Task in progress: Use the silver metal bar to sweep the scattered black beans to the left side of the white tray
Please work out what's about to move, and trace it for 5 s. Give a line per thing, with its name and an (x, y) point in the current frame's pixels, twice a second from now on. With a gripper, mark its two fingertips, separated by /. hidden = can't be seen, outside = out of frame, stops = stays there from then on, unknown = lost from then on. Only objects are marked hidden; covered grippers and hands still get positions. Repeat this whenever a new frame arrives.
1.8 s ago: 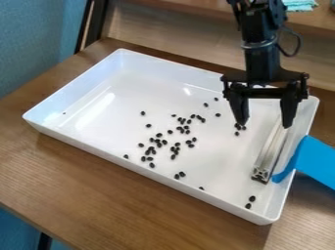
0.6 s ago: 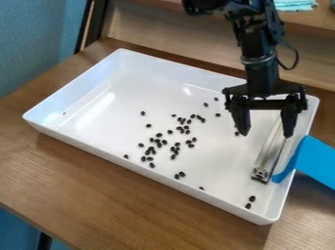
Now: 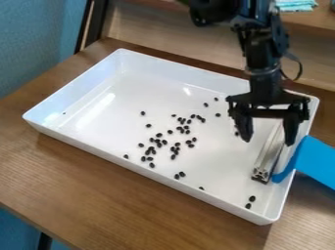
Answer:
silver metal bar: (272, 148) (272, 148) (271, 148) (234, 136) (196, 126) (157, 118) (121, 105) (106, 98) (124, 95) (183, 104) (211, 126)
black beans: (180, 140) (180, 140) (180, 140) (177, 140) (169, 138) (153, 134) (135, 128) (125, 127) (119, 126) stops
black robot gripper: (247, 142)/(289, 146) (262, 148)/(283, 150) (262, 148)/(283, 149) (224, 135)/(243, 135) (186, 123)/(203, 122) (149, 114)/(164, 112) (113, 103)/(127, 102) (97, 94)/(112, 92) (115, 90)/(131, 88) (173, 99)/(191, 97) (200, 121)/(220, 121)

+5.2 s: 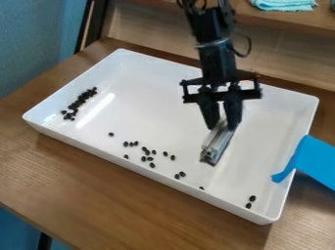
silver metal bar: (222, 135) (232, 143) (244, 159) (255, 165) (255, 175) (254, 175) (226, 164) (187, 151) (165, 140) (146, 131) (117, 121)
black beans: (119, 126) (119, 126) (119, 126) (119, 126) (119, 126) (119, 126) (118, 125) (115, 124) (110, 123) (103, 120) (92, 116)
black robot gripper: (211, 129)/(232, 130) (222, 139)/(242, 140) (234, 154)/(255, 156) (246, 160)/(267, 162) (246, 172)/(267, 173) (245, 172)/(266, 174) (217, 161)/(236, 162) (176, 149)/(193, 150) (154, 141)/(171, 141) (136, 129)/(152, 130) (106, 119)/(121, 122)

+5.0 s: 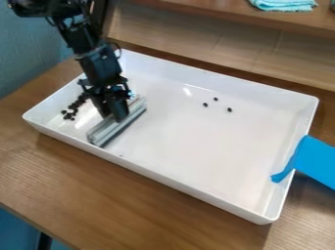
silver metal bar: (117, 121) (91, 116) (103, 113) (159, 113) (218, 135) (220, 156) (207, 164) (201, 164) (176, 153) (127, 134) (76, 119)
black beans: (92, 116) (81, 114) (77, 115) (77, 116) (77, 116) (77, 116) (77, 116) (77, 116) (76, 116) (75, 116) (73, 115)
white tray: (181, 129) (180, 130) (177, 132) (176, 134) stops
black robot gripper: (106, 119)/(121, 122) (80, 115)/(94, 118) (92, 110)/(107, 112) (150, 107)/(168, 107) (209, 133)/(229, 133) (211, 153)/(231, 154) (198, 162)/(217, 163) (190, 162)/(208, 164) (165, 149)/(183, 150) (116, 130)/(132, 132) (64, 116)/(79, 119)

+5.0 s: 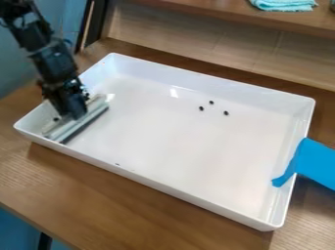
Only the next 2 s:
silver metal bar: (76, 119) (124, 97) (197, 95) (255, 121) (264, 128)
black robot gripper: (64, 116)/(79, 119) (113, 92)/(129, 92) (187, 91)/(206, 91) (248, 119)/(267, 120) (258, 126)/(276, 127)

